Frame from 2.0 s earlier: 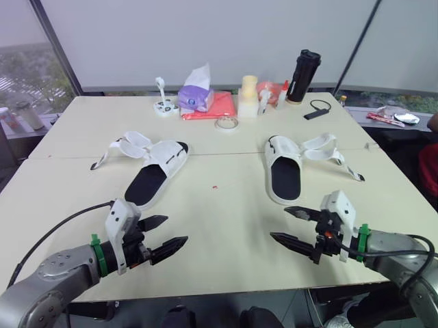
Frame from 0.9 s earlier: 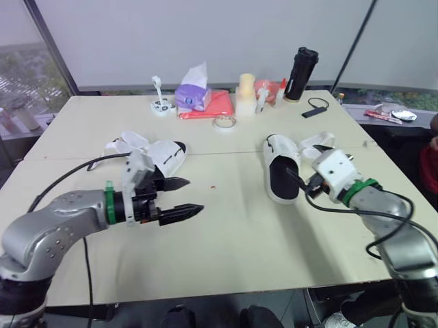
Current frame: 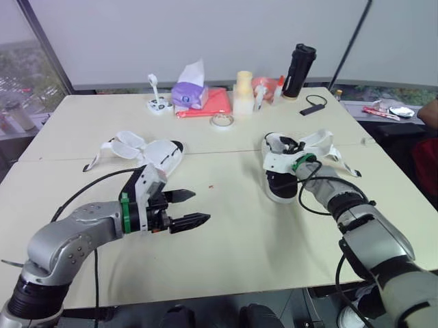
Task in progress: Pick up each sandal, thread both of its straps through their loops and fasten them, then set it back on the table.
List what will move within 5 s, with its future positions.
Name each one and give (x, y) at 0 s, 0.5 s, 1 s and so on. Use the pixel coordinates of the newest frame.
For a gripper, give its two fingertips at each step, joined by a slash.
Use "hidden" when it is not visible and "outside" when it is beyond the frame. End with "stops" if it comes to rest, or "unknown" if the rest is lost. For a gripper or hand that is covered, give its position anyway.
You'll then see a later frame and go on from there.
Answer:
white sandal with black insole: (283, 165) (280, 159) (259, 209) (254, 220) (254, 221) (254, 222) (255, 223) stops
left gripper: (196, 193)/(211, 216) (188, 190)/(203, 211) (186, 188)/(200, 208) (190, 191)/(200, 206) (196, 196)/(201, 204) (202, 202)/(204, 205) (216, 212)/(216, 216) (229, 223)/(229, 227) (229, 220)/(229, 224) (229, 217)/(229, 222) (229, 216)/(228, 220)
right gripper: (279, 138)/(276, 150) (272, 137)/(272, 146) (241, 198)/(245, 203) (246, 203)/(251, 212) (260, 194)/(266, 210) (272, 183)/(277, 204) (275, 168)/(274, 186) (278, 153)/(271, 167) (273, 149)/(271, 155) (260, 153)/(261, 156) (257, 157)/(252, 166)

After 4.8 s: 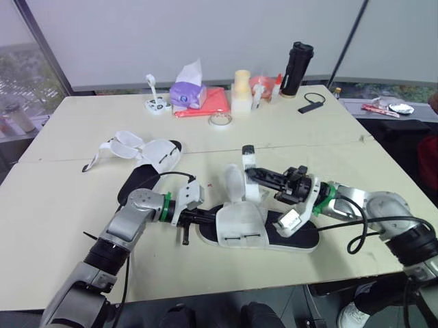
right gripper: (245, 171)/(247, 174) (275, 136)/(260, 154) (305, 101)/(272, 135) (256, 177)/(250, 201) (238, 204)/(234, 225) (233, 207)/(227, 234) (227, 212)/(224, 229) (228, 207)/(225, 219) (230, 208)/(226, 218) (227, 224)/(224, 232) (236, 215)/(236, 221)

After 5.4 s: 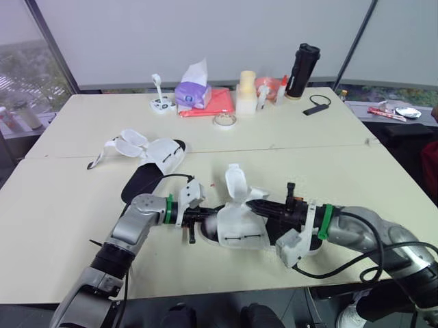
right gripper: (246, 202)/(249, 207) (285, 182)/(277, 198) (288, 208)/(275, 228) (252, 254)/(244, 269) (229, 258)/(222, 263) (231, 252)/(227, 253) (244, 235)/(242, 237) (254, 220)/(252, 221) (254, 221)/(252, 223) (254, 223)/(252, 225) (254, 226)/(252, 228)

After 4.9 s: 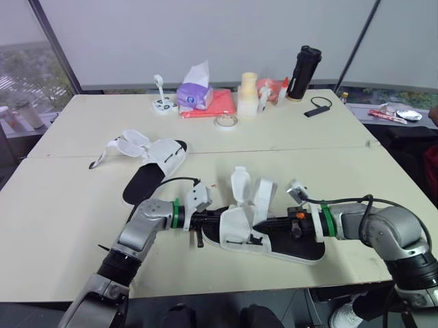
left gripper: (237, 218)/(237, 222) (237, 218)/(237, 222) (237, 218)/(237, 223) (237, 219)/(237, 224) (237, 221)/(236, 225) (237, 233)/(236, 237) stops
right gripper: (254, 226)/(252, 228) (253, 226)/(251, 228) (250, 239)/(248, 241) (255, 237)/(251, 245) (273, 215)/(264, 237) (271, 264)/(261, 292) (264, 254)/(248, 273) (257, 261)/(251, 267) (265, 295)/(261, 299) (271, 312)/(268, 317) (270, 296)/(266, 301)

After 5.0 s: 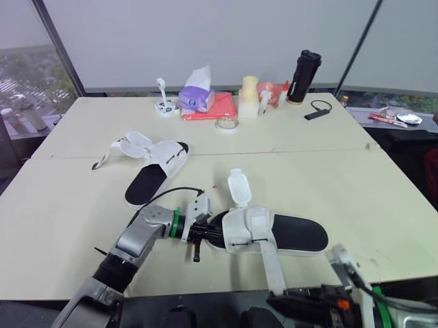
white sandal with black insole: (265, 230) (266, 230) (266, 229) (267, 229) (267, 230) (267, 230) (267, 230) (267, 230) (266, 223) (264, 222) (262, 221)
right gripper: (270, 296)/(266, 301) (278, 297)/(274, 303) (270, 238)/(267, 242) (256, 203)/(253, 205) (252, 194)/(250, 196) (252, 191)/(251, 193) (252, 188)/(251, 190) (257, 180)/(257, 182) (263, 161)/(261, 163) (255, 163)/(254, 166) (251, 177)/(250, 179)

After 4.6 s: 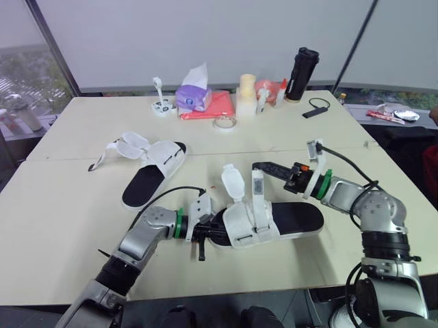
left gripper: (241, 232)/(240, 236) (241, 232)/(240, 236) (241, 232)/(240, 236) (239, 226)/(238, 231) (230, 211)/(230, 218) (229, 214)/(228, 219) (230, 217)/(229, 222) (231, 220)/(231, 225) stops
right gripper: (254, 163)/(253, 166) (250, 180)/(249, 183) (254, 185)/(252, 187) (262, 171)/(260, 173) (252, 166)/(250, 165) (245, 176)/(240, 171) (245, 168)/(240, 164) (245, 161)/(241, 157) (244, 163)/(240, 158) (236, 169)/(233, 162) (227, 163)/(223, 158)

